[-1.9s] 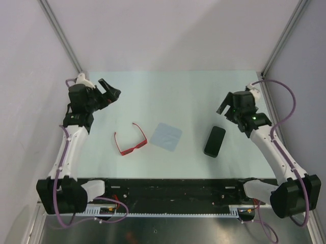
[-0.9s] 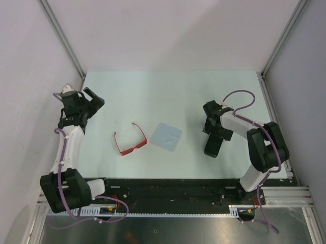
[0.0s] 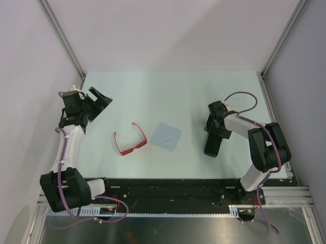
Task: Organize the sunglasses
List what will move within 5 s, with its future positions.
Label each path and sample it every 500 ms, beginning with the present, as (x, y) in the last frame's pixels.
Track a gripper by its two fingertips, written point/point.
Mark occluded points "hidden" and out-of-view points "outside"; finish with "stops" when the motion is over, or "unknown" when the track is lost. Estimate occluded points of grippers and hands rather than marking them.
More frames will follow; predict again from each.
dark green glasses case: (214, 141) (206, 126) (198, 112) (189, 113) (182, 115) (177, 117) (175, 119) (173, 124) stops
robot's left gripper: (101, 111)/(111, 100) (123, 109)/(134, 102) (158, 103)/(165, 108) (179, 105)/(182, 115) (183, 111)/(182, 123) (181, 112)/(178, 127) (180, 115)/(177, 128) (179, 119)/(172, 134) (176, 119)/(169, 134) stops
robot's right gripper: (210, 132)/(223, 137) (203, 126)/(215, 129) (191, 99)/(200, 98) (179, 102)/(185, 97) (174, 103)/(179, 97) (170, 107)/(173, 99) (169, 110)/(172, 101) (172, 117)/(172, 105) (172, 118)/(172, 106) stops

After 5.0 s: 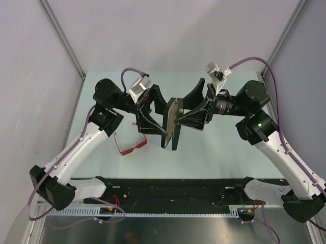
dark green glasses case: (172, 124) (173, 124) (173, 124) (172, 122) (172, 118) (171, 116) (174, 115) (175, 114) (172, 113) (170, 112) (176, 112)
robot's left gripper: (176, 118)/(168, 132) (176, 118)/(168, 132) (175, 118)/(167, 132) (175, 114)/(167, 128) (175, 113)/(168, 125) (175, 112)/(169, 125) (177, 112)/(173, 123) (179, 110)/(176, 120) (176, 107)/(174, 115) (173, 109)/(169, 119) (175, 110)/(170, 121)
robot's right gripper: (175, 119)/(174, 106) (177, 121)/(176, 107) (178, 122)/(177, 107) (182, 122)/(181, 107) (176, 116)/(178, 104) (166, 110)/(172, 100) (162, 107)/(170, 98) (161, 107)/(172, 98) (166, 111)/(176, 101) (167, 110)/(172, 102) (175, 113)/(176, 104)

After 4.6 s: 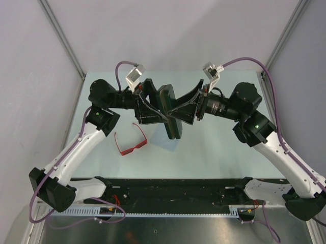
dark green glasses case: (170, 112) (177, 111) (187, 110) (186, 110) (183, 108) (181, 108) (180, 109) (180, 113) (178, 118) stops
robot's left gripper: (173, 109)/(169, 119) (175, 110)/(171, 122) (163, 121)/(163, 121) (175, 112)/(165, 130) (181, 107)/(175, 119) (182, 106)/(181, 116) (183, 111)/(182, 117) (183, 114)/(176, 124) (180, 118)/(171, 131) stops
robot's right gripper: (168, 110)/(172, 102) (176, 114)/(177, 104) (190, 110)/(192, 100) (186, 110)/(188, 101) (180, 109)/(184, 100) (179, 110)/(183, 100) (178, 110)/(182, 100) (184, 117)/(184, 104) (186, 125)/(183, 110) (186, 128)/(182, 111) (186, 129)/(182, 111)

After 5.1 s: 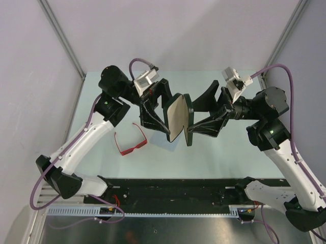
dark green glasses case: (179, 118) (186, 116) (188, 116) (189, 112) (191, 114) (193, 119) (193, 121) (194, 127) (195, 127) stops
robot's left gripper: (182, 116)/(171, 130) (182, 112)/(172, 125) (181, 109)/(167, 129) (166, 85)/(163, 102) (158, 93)/(160, 100) (157, 104)/(160, 109) (158, 107)/(161, 112) stops
robot's right gripper: (187, 128)/(183, 110) (199, 130)/(192, 113) (201, 124)/(195, 109) (197, 101)/(199, 94) (191, 111)/(197, 110) (192, 114)/(197, 116) (191, 117)/(196, 119) (193, 119)/(197, 122) (193, 119)/(200, 124) (196, 115)/(206, 118) (193, 110)/(207, 107)

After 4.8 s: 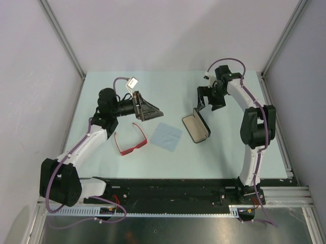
dark green glasses case: (197, 127) (197, 127) (198, 126) (203, 125) stops
robot's left gripper: (159, 110)/(163, 113) (154, 111)/(161, 114) (153, 114)/(161, 117) (153, 114)/(161, 117) (154, 115)/(162, 117) (155, 112)/(163, 112) (156, 109)/(164, 109) (156, 122)/(161, 122) (157, 123)/(162, 123) (159, 123)/(162, 123) (160, 123)/(163, 123)
robot's right gripper: (198, 111)/(211, 110) (199, 120)/(206, 118) (202, 122)/(206, 120) (207, 118)/(209, 117) (208, 119)/(213, 113) (203, 111)/(216, 102) (182, 114)/(190, 114) (176, 127)/(182, 128) (179, 130)/(183, 130) stops

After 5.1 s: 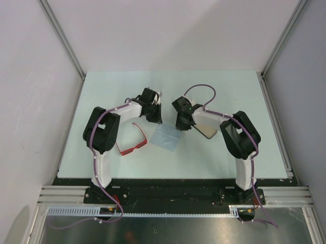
robot's left gripper: (161, 123)/(162, 123) (162, 123)/(164, 123) (163, 124)/(163, 124) (162, 125)/(162, 125) (160, 128)/(160, 128) (160, 129)/(160, 129) (159, 132)/(159, 132) (157, 132)/(159, 132) (154, 131)/(158, 132) (155, 132)/(156, 133) (156, 136)/(157, 136)
robot's right gripper: (179, 129)/(181, 130) (179, 129)/(180, 130) (179, 130)/(179, 130) (178, 131)/(178, 131) (177, 130)/(177, 130) (173, 135)/(173, 135) (173, 139)/(173, 139) (171, 143)/(173, 143) (170, 144)/(174, 144) (170, 140)/(172, 140) (171, 138)/(173, 138)

